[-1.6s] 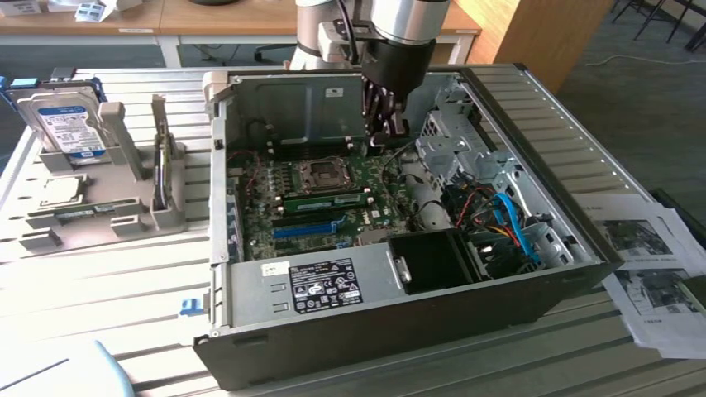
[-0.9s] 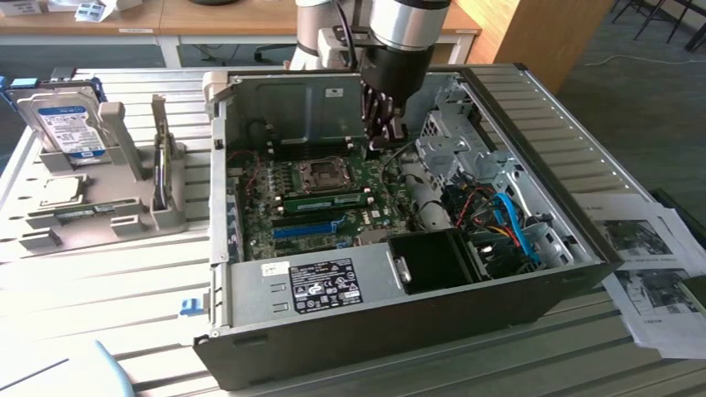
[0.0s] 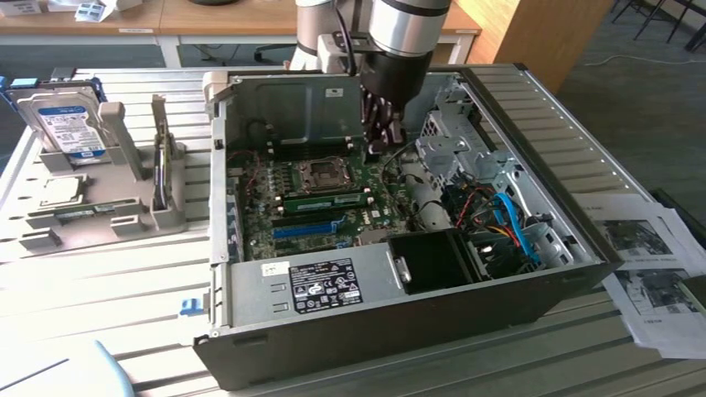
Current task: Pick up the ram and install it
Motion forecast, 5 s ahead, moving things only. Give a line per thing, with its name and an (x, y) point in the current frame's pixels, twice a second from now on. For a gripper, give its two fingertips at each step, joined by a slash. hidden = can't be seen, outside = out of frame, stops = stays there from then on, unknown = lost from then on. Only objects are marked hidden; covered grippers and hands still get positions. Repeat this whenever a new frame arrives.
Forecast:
robot gripper: (372, 160)/(371, 156) (371, 162)/(370, 158) (370, 164)/(369, 160) (370, 167)/(369, 162) (369, 169)/(368, 164) (369, 170)/(368, 166) (369, 172)/(368, 168) (369, 174)/(367, 169) (368, 176)/(367, 171) stops

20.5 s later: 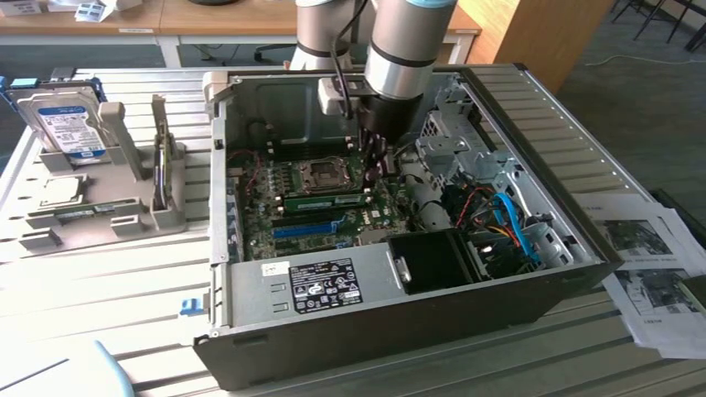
robot gripper: (367, 185)/(366, 181) (368, 184)/(367, 179) (368, 183)/(367, 179) (368, 183)/(367, 179) (362, 183)/(361, 179) (355, 184)/(354, 179) (349, 184)/(347, 180) (342, 185)/(340, 181) (334, 186)/(333, 181) (327, 187)/(326, 182) (320, 188)/(319, 184)

